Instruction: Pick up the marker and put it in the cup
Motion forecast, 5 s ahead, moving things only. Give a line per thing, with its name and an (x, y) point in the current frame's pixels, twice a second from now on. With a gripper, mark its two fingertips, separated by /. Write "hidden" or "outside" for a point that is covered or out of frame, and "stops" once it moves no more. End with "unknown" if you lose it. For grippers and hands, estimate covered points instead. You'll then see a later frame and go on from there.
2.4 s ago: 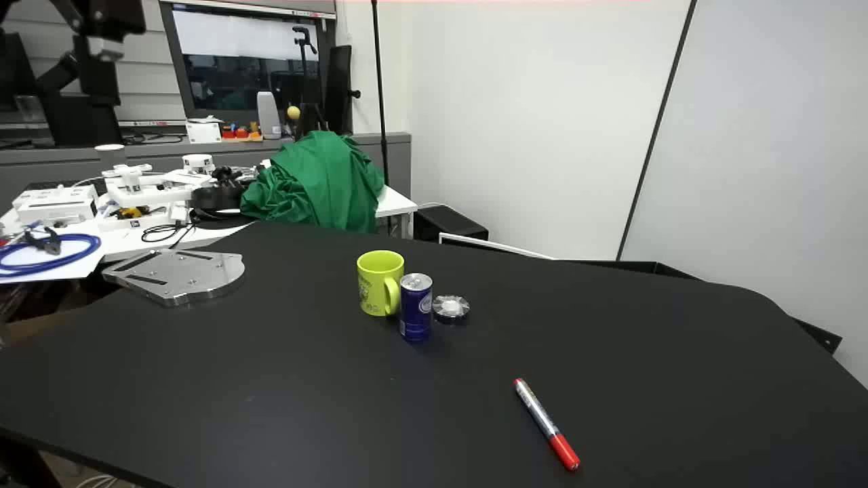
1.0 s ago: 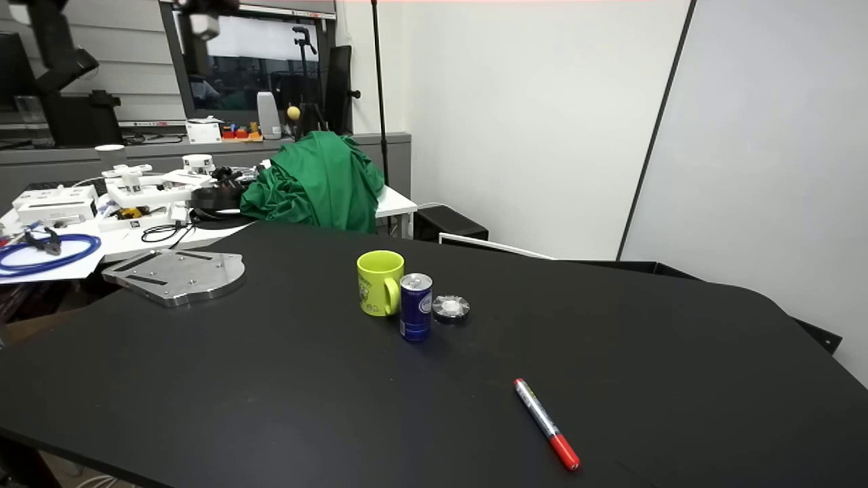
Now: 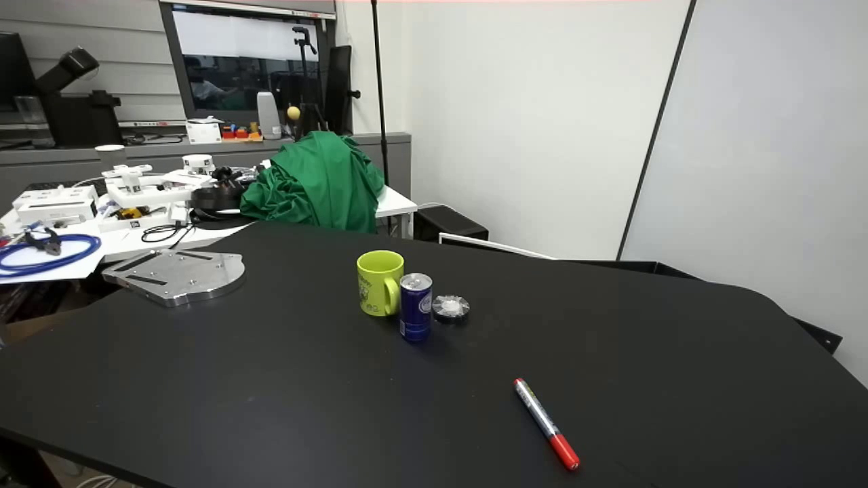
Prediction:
gripper: outside outside outside outside (620, 98)/(550, 96) (611, 220)/(551, 226) (592, 281)/(534, 288) (592, 293)/(532, 300) (584, 320)/(524, 327) (585, 371)/(526, 379) (576, 389)/(521, 401)

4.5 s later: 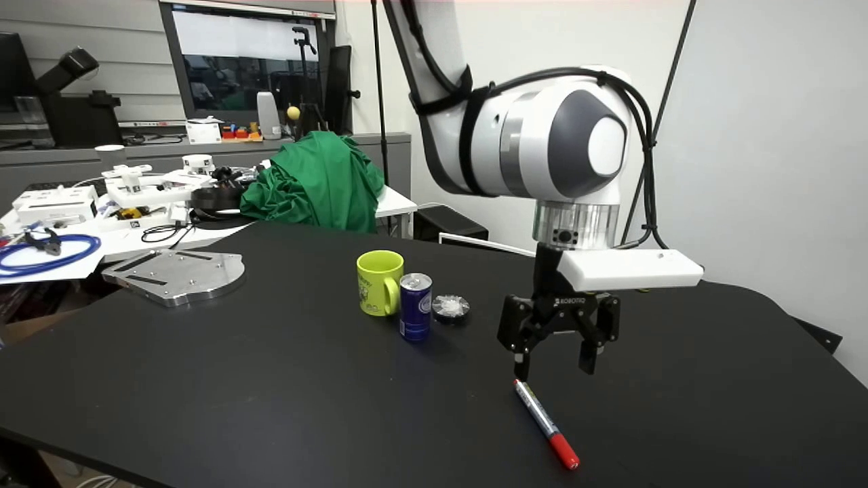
silver marker with red cap: (547, 424) (547, 424) (549, 425) (562, 425) (564, 400) (514, 340) (460, 279) (424, 234) (393, 207) (384, 219) (383, 228)
gripper: (585, 369)/(525, 377) (577, 388)/(521, 400) (560, 407)/(530, 414) (565, 416)/(550, 416) (570, 390)/(555, 385) (527, 351)/(513, 342) (462, 287)/(452, 277) (413, 217)/(409, 209) (392, 223)/(390, 214) (383, 233)/(381, 225) (381, 243)/(381, 235)

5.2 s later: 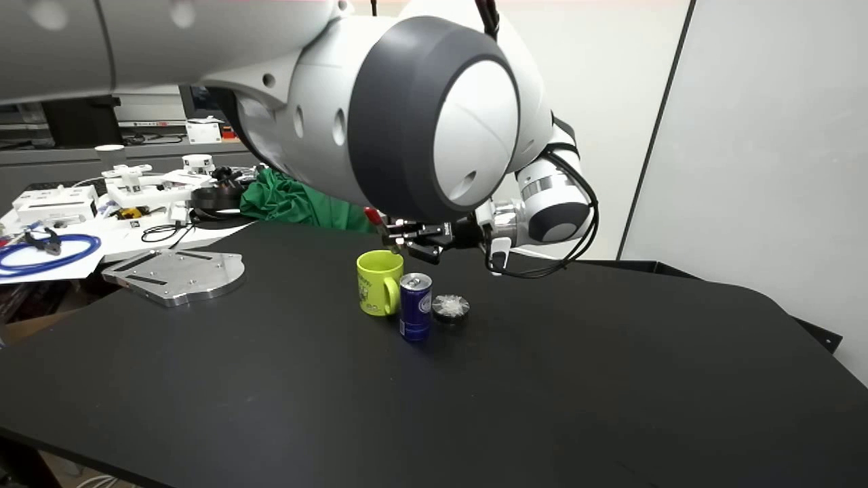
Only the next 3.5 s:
silver marker with red cap: (384, 232) (383, 232) (382, 233) (380, 240) (380, 249) (380, 261) (380, 274) (380, 281)
gripper: (382, 243)/(383, 235) (381, 241)/(382, 233) (380, 244)/(380, 236) (377, 253)/(378, 245) (376, 258)/(377, 250) (380, 259)/(383, 234) (390, 236)/(393, 202) (391, 228)/(393, 194)

